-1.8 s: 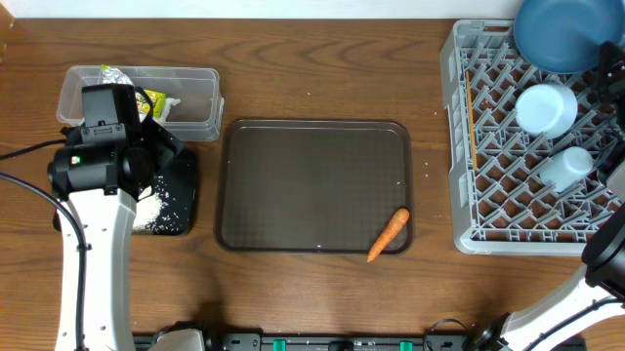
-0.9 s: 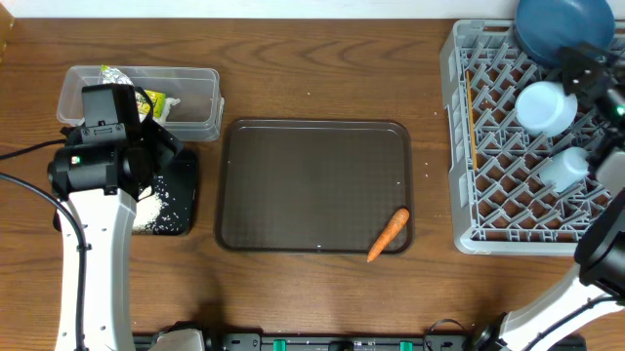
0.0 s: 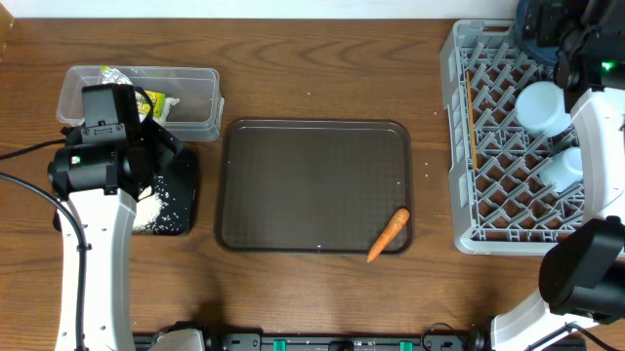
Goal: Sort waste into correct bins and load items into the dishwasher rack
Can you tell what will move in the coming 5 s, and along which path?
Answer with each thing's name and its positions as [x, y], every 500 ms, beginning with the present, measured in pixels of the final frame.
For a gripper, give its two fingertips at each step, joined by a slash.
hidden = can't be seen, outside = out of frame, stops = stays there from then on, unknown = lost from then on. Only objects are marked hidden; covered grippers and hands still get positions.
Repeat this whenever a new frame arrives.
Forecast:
dark blue bowl: [564, 22] [564, 22] [566, 20] [572, 22] [586, 30] [585, 33] [593, 39] [590, 41] [575, 37] [593, 45] [607, 60]
robot's right gripper: [538, 0]/outside [521, 40]/[571, 25] [507, 52]/[545, 38] [524, 45]/[529, 44] [522, 34]/[522, 34] [579, 14]/[579, 14] [599, 22]/[599, 22] [600, 13]/[600, 13] [591, 10]/[591, 10] [619, 23]/[619, 24] outside

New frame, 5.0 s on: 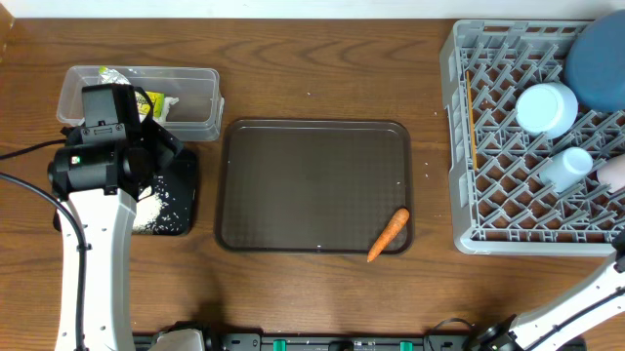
dark blue bowl: [607, 60] [611, 62] [613, 73] [614, 83] stops
robot's left gripper: [125, 186]/[162, 145] [125, 186]/[162, 145] [125, 186]/[162, 145] [125, 186]/[162, 145] [125, 186]/[162, 145] [154, 200]/[189, 159] [235, 222]/[275, 192] [258, 223]/[304, 204] [255, 200]/[303, 188] [288, 209]/[333, 207] [304, 220]/[350, 221]
robot's right gripper: outside outside outside [600, 70]/[611, 119] outside outside stops

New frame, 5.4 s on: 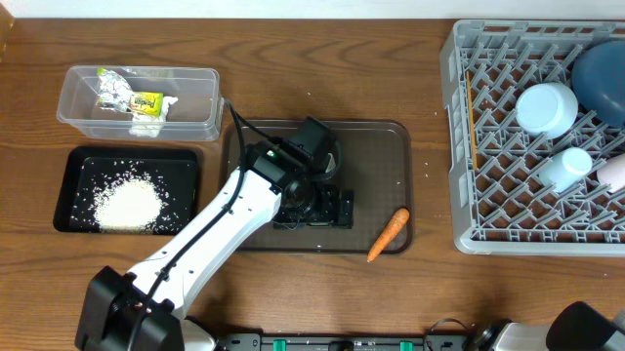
orange carrot: [389, 233] [389, 233] [389, 233] [388, 233] [388, 232] [387, 232] [387, 232] [386, 231] [386, 231] [386, 231] [373, 221]
robot's left gripper: [306, 223]/[352, 223] [334, 234]/[380, 247] [352, 225]/[394, 242] [359, 211]/[401, 229] [357, 218]/[396, 238] [363, 222]/[398, 240] [366, 224]/[394, 238] [367, 225]/[392, 238] [372, 228]/[389, 237] [376, 229]/[386, 234] [362, 220]/[371, 223]

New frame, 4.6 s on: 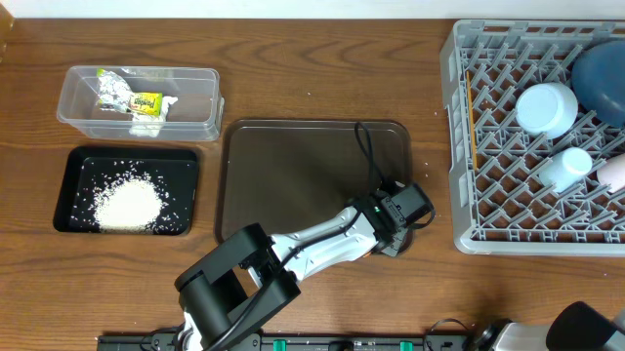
orange carrot: [386, 231] [355, 210] [262, 163] [152, 160] [108, 167] [112, 176] [115, 183] [122, 188] stops
robot's left gripper: [376, 229]/[385, 233] [351, 214]/[360, 217] [248, 153]/[258, 150] [132, 153]/[139, 146] [109, 173]/[113, 164] [113, 183]/[117, 174] [118, 190]/[122, 181] [120, 196]/[126, 183] [128, 197]/[136, 180] [121, 234]/[144, 188] [135, 266]/[161, 218]

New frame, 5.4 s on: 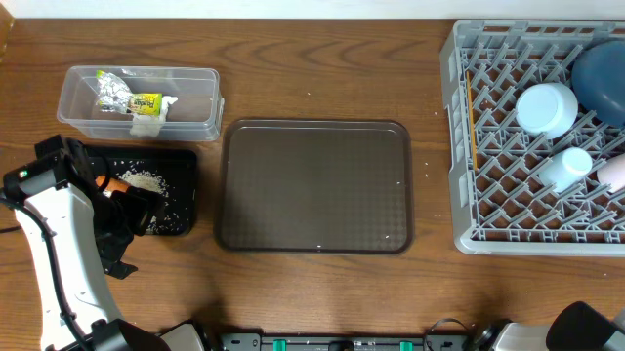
robot's left gripper: [135, 266]/[161, 218] [133, 268]/[159, 220] [136, 225]/[174, 184] [152, 191]/[206, 177] [187, 175]/[236, 176] [193, 184]/[239, 188] [187, 193]/[233, 194] [186, 201]/[231, 198] stops

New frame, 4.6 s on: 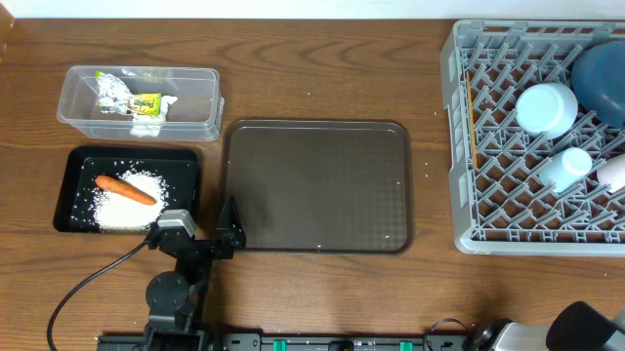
robot's right gripper: outside outside outside [612, 218]/outside [560, 257]/outside [498, 231]/[555, 237] [455, 218]/[503, 209] [447, 201]/[492, 194] [471, 196]/[524, 201] stops

